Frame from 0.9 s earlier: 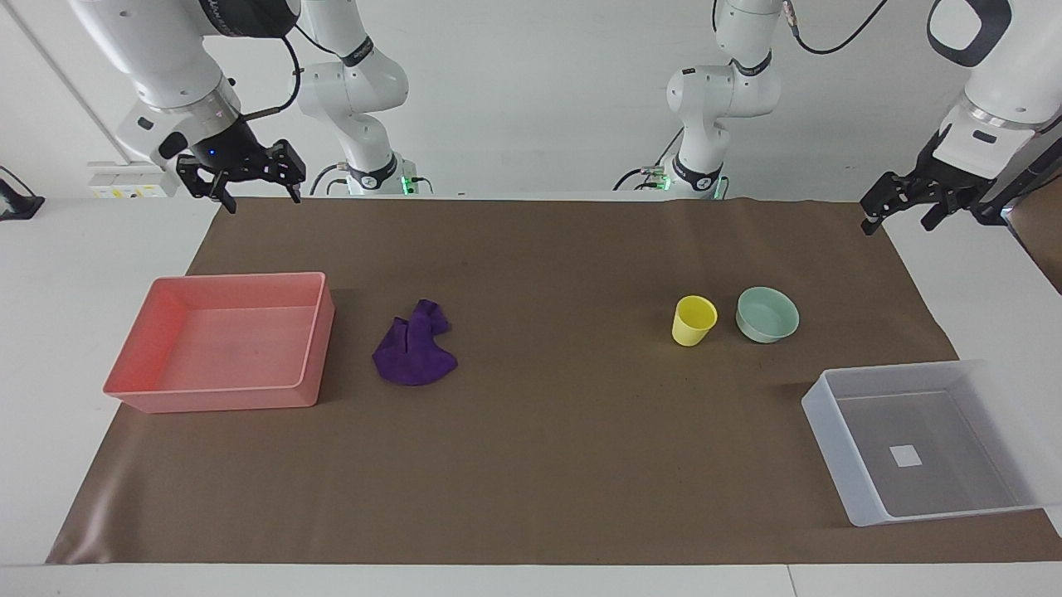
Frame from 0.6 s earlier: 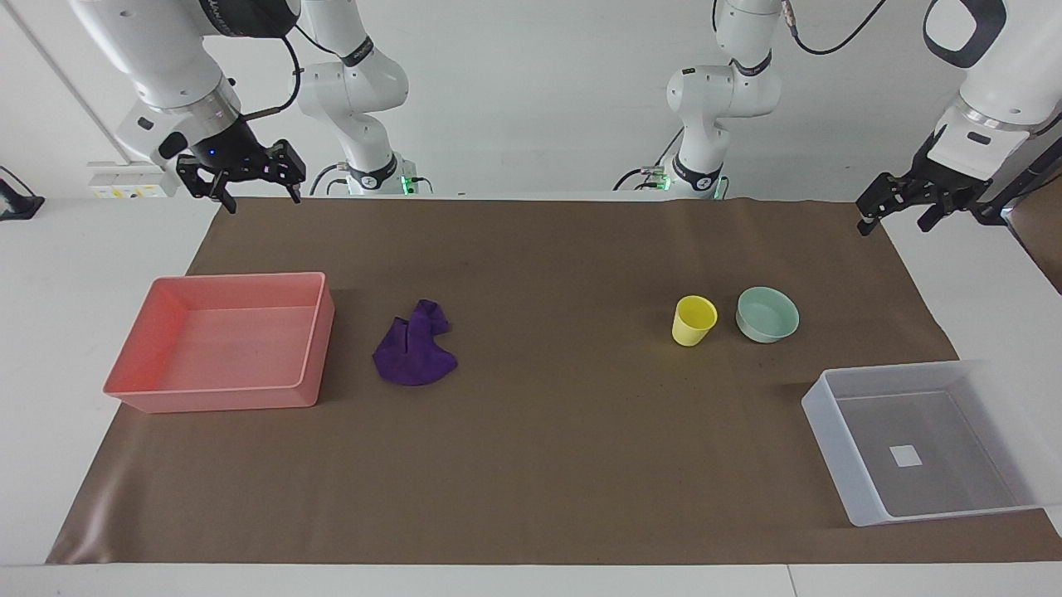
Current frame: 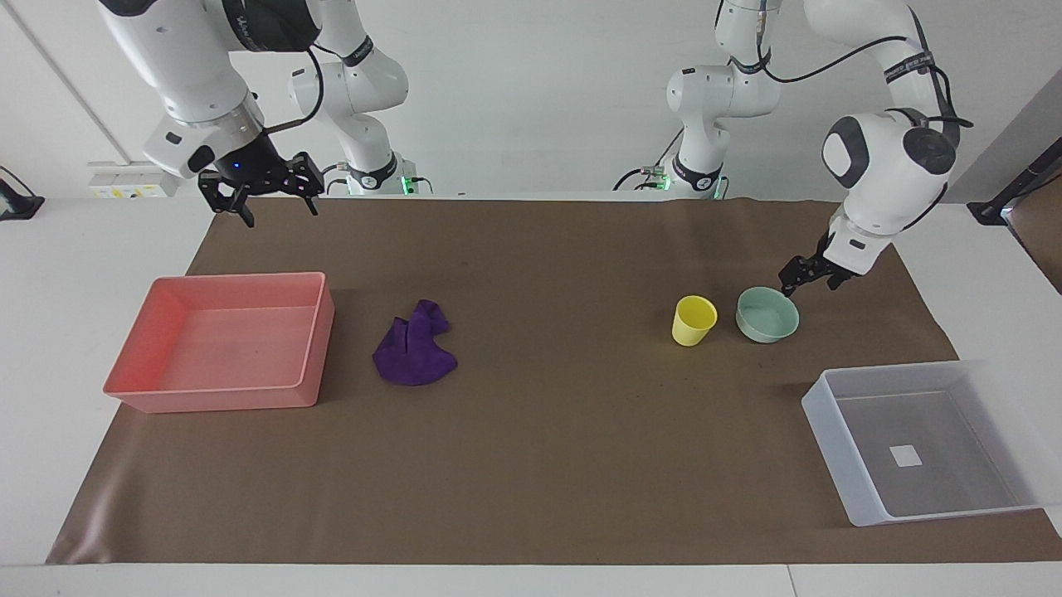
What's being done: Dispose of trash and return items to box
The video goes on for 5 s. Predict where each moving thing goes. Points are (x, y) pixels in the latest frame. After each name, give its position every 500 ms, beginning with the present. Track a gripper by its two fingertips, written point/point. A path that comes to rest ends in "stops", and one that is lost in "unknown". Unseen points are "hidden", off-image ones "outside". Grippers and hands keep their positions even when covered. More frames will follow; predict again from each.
purple cloth: (415, 347) (415, 347) (415, 347) (415, 348) (408, 341) (370, 310) (282, 281) (256, 312) (260, 342) stops
pale green bowl: (767, 313) (767, 313) (761, 309) (850, 353) (907, 414) (918, 462) stops
yellow cup: (694, 320) (694, 320) (694, 320) (694, 320) (694, 320) (694, 320) (694, 320) (694, 320) (696, 318) (752, 328) (883, 396)
robot's left gripper: (788, 295)/(830, 288) (773, 313)/(793, 309) (786, 307)/(788, 306) (852, 305)/(854, 305) (942, 418)/(943, 418) (924, 444)/(936, 435) (858, 355)/(896, 340) (721, 307)/(761, 299) (701, 319)/(722, 314) (739, 315)/(741, 315) (927, 385)/(928, 384)
robot's right gripper: (254, 222)/(313, 212) (335, 297)/(387, 285) (371, 338)/(418, 327) (397, 356)/(423, 350) (404, 354)/(409, 353) (364, 316)/(370, 315) (261, 280)/(268, 279) (232, 321)/(238, 320) (242, 341)/(252, 339) (220, 337)/(270, 327) (257, 292)/(310, 285)

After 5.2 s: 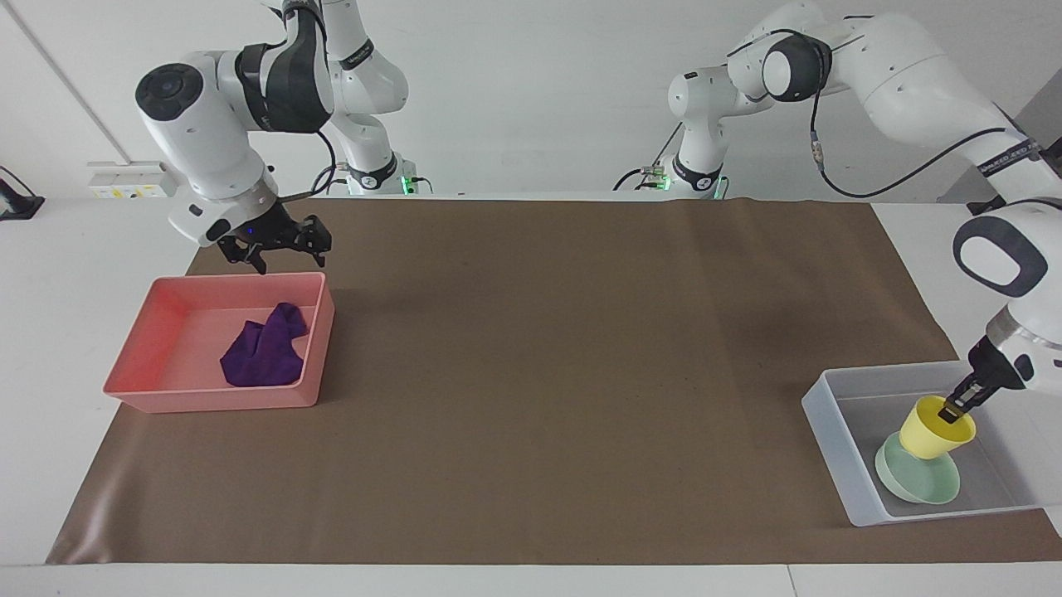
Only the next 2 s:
yellow cup: (936, 428) (918, 452) stops
robot's left gripper: (948, 417)/(949, 416) (924, 448)/(935, 440) (898, 373)/(937, 357) (840, 239)/(888, 231) (849, 235)/(899, 228)
robot's right gripper: (266, 271)/(320, 265) (249, 203)/(309, 196) (243, 182)/(304, 175) (242, 191)/(303, 184) (243, 192)/(304, 185)

